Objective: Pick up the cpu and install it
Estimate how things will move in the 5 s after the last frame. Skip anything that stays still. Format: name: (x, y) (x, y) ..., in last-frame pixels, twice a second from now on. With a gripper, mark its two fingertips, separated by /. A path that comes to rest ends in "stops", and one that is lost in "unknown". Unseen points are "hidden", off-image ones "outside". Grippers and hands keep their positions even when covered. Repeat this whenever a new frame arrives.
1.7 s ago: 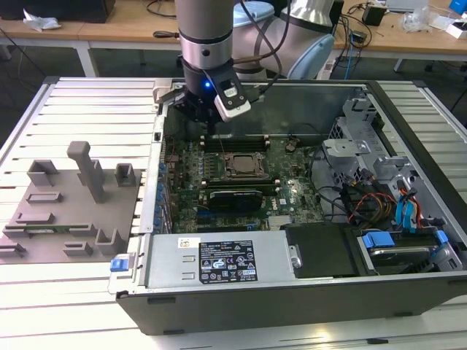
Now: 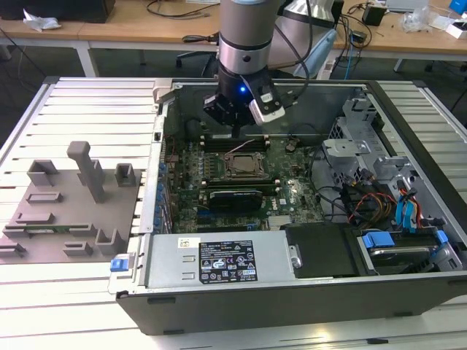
gripper: (235, 136)/(235, 136) (237, 138)/(236, 138) (239, 141)/(238, 141) (239, 143)/(239, 143) (239, 145)/(239, 145) (240, 145)/(239, 145) (241, 145)/(240, 145) (243, 144)/(243, 144) stops

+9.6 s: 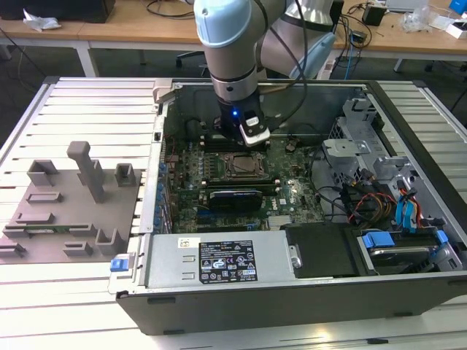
gripper: (249, 150)/(248, 150) (249, 151)/(249, 151) (249, 151)/(249, 151) (249, 150)/(248, 150) (249, 150)/(249, 150) (249, 148)/(249, 148) (248, 154)/(247, 154) (245, 161)/(244, 161) stops

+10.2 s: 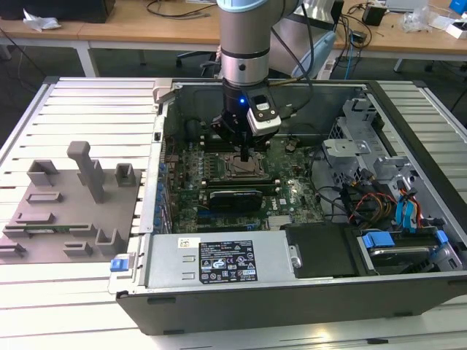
gripper: (245, 160)/(245, 160) (245, 163)/(245, 163) (246, 162)/(245, 162) (246, 162)/(246, 162) (247, 166)/(247, 166) (247, 169)/(247, 169) stops

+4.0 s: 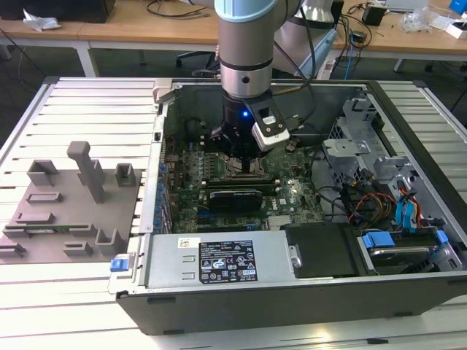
gripper: (246, 171)/(246, 171) (246, 171)/(246, 171) (246, 171)/(245, 171) (245, 173)/(244, 173) (241, 174)/(241, 174) (239, 174)/(239, 174) (239, 173)/(239, 173) (239, 173)/(239, 173) (239, 174)/(239, 174) (239, 174)/(239, 174) (235, 174)/(235, 174)

